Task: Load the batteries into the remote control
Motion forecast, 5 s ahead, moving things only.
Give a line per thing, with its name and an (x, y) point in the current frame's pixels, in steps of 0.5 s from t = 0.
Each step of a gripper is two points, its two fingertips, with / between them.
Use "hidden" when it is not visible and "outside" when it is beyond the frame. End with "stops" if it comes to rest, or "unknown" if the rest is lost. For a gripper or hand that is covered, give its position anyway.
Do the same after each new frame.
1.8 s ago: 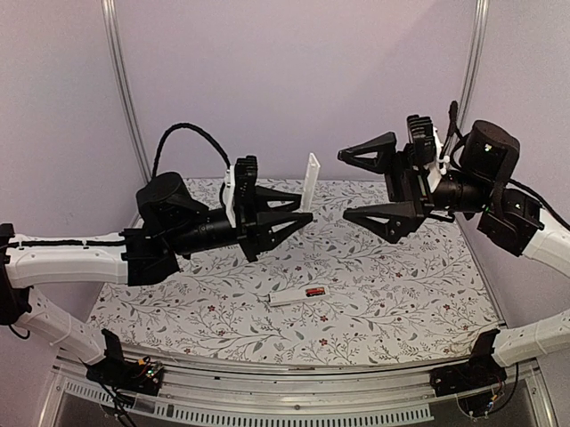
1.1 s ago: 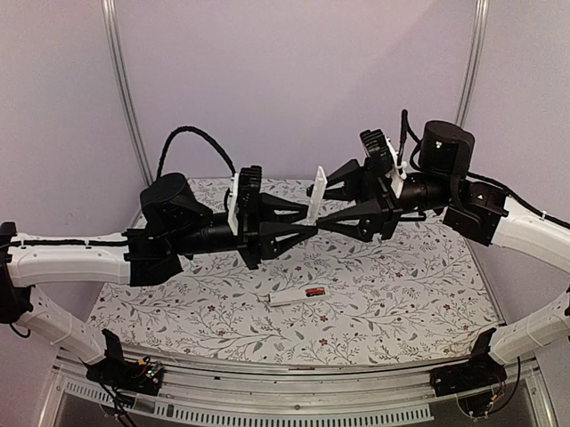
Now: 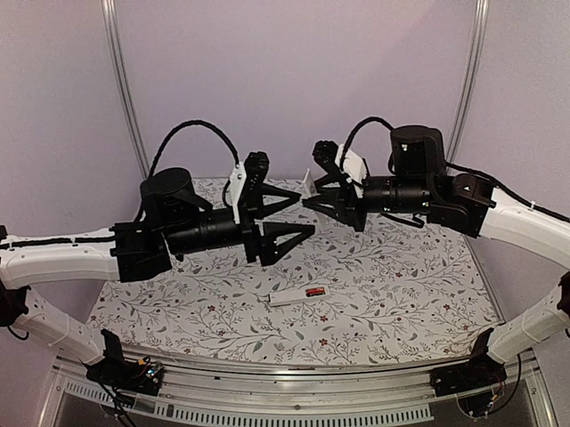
white battery cover: (313, 201) (308, 202) (305, 203) (303, 205) (285, 193) (278, 188) (277, 188) (277, 188) (284, 217) (291, 248) (296, 268)
robot's left gripper: (300, 198)/(314, 229) (281, 194)/(291, 199) (296, 198)/(296, 199) (282, 195)/(283, 195) (247, 176)/(247, 176) (245, 173)/(246, 173) (245, 174)/(245, 174) (245, 174)/(245, 174) (211, 177)/(229, 178) (231, 213)/(248, 241) (274, 268)/(276, 304)
robot's right gripper: (303, 203)/(307, 191) (298, 218)/(302, 205) (297, 218)/(302, 206) (298, 232)/(314, 192) (296, 212)/(310, 175) (284, 212)/(290, 189) (284, 211)/(290, 190) (286, 206)/(290, 192) (298, 227)/(301, 214) (314, 267)/(314, 257) (315, 278)/(315, 268)

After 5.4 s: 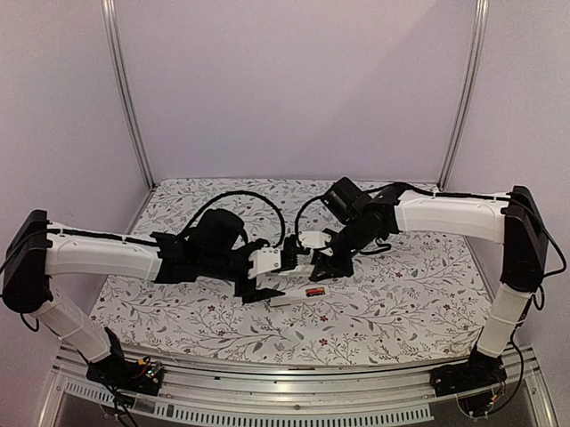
white battery cover: (295, 270) (295, 269) (294, 269) (295, 266) (296, 264) (298, 262) (304, 278) (309, 281) stops
robot's left gripper: (282, 260)/(283, 293) (281, 261)/(283, 282) (283, 265)/(284, 276) (283, 265)/(284, 276) (278, 267)/(279, 277) (274, 267)/(277, 277) (282, 281)/(284, 291) (289, 282)/(292, 292) (291, 282)/(293, 292) (293, 281)/(295, 290) (290, 274)/(295, 302)
robot's right gripper: (313, 279)/(312, 269) (312, 273)/(312, 263) (314, 276)/(313, 267) (313, 278)/(312, 254) (314, 238)/(321, 200) (353, 211)/(368, 209) (349, 247)/(357, 250) (340, 265)/(345, 268) (339, 270)/(341, 272) (336, 276)/(337, 277) (334, 275)/(334, 275)

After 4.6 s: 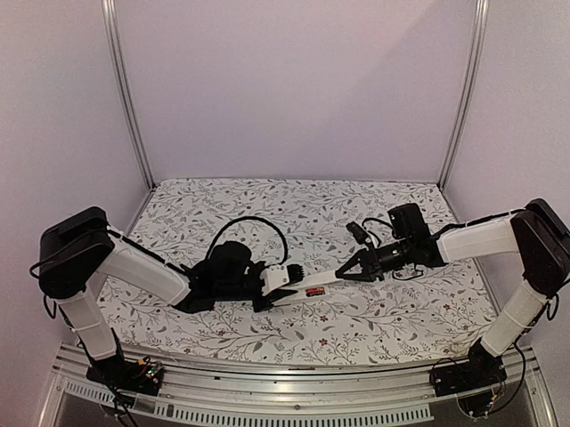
robot's left gripper: (293, 281)/(295, 290) (288, 275)/(293, 304) (271, 285)/(276, 313) (269, 283)/(275, 308) (265, 287)/(269, 311) (266, 288)/(270, 312) (268, 282)/(271, 309) (275, 287)/(276, 309) (279, 298)/(279, 312) (275, 294)/(279, 319) (292, 266)/(300, 294)

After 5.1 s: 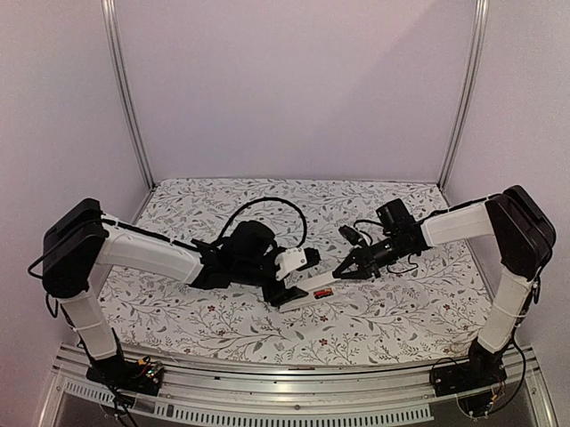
white battery cover: (312, 283) (312, 283) (312, 283) (310, 286) (309, 288) (308, 292) (307, 295) stops
robot's left gripper: (300, 268)/(307, 295) (309, 274)/(313, 291) (311, 279)/(313, 290) (309, 283)/(312, 292) (307, 288)/(310, 297) (310, 293)/(313, 301) (308, 292)/(312, 305) (306, 290)/(311, 311) (283, 279)/(289, 305) (237, 275)/(252, 283) (244, 289)/(257, 294)
robot's right gripper: (335, 276)/(335, 276) (334, 276)/(334, 276) (334, 276)/(334, 276) (333, 272)/(338, 276) (335, 275)/(343, 278) (335, 280)/(343, 283) (335, 282)/(344, 285) (336, 284)/(344, 287) (333, 262)/(344, 258) (305, 310)/(298, 274) (304, 316)/(293, 287)

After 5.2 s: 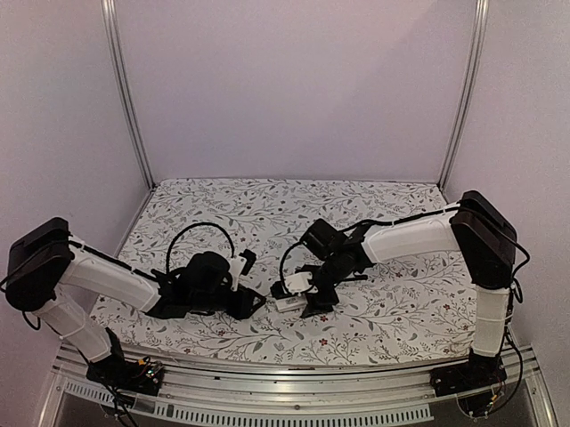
robot's left gripper: (253, 294)/(265, 300) (256, 295)/(268, 301) (262, 296)/(273, 303) (265, 297)/(276, 304) (268, 295)/(279, 303) (259, 284)/(275, 301) (304, 276)/(312, 310) (324, 283)/(327, 306) (326, 291)/(328, 303) (325, 288)/(328, 303) (309, 287)/(314, 307)
robot's right gripper: (303, 316)/(296, 293) (302, 308)/(300, 296) (304, 308)/(301, 294) (301, 300)/(298, 277) (320, 254)/(330, 238) (343, 260)/(356, 258) (341, 279)/(352, 280) (348, 282)/(359, 283) (350, 278)/(362, 279) (349, 280)/(359, 281) (360, 288)/(360, 288)

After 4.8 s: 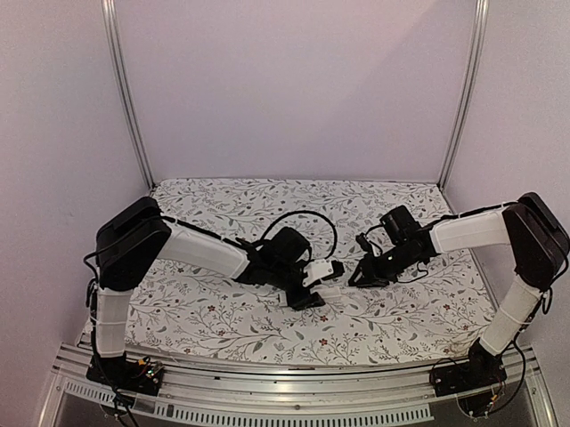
robot's left gripper: (318, 284)/(323, 304) (306, 292)/(310, 307) (307, 295)/(309, 304) (306, 296)/(308, 305) (299, 291)/(303, 310) (281, 296)/(285, 316) (278, 295)/(282, 312) (279, 298)/(281, 310) (279, 299)/(281, 309) (279, 300)/(280, 309) (272, 291)/(276, 314)
robot's right gripper: (351, 283)/(358, 284) (353, 289)/(353, 289) (349, 290)/(349, 290) (338, 293)/(338, 293) (354, 291)/(354, 291) (350, 294)/(350, 294) (346, 292)/(346, 292) (344, 296)/(344, 296) (350, 290)/(350, 290) (338, 296)/(338, 296) (349, 271)/(361, 267)

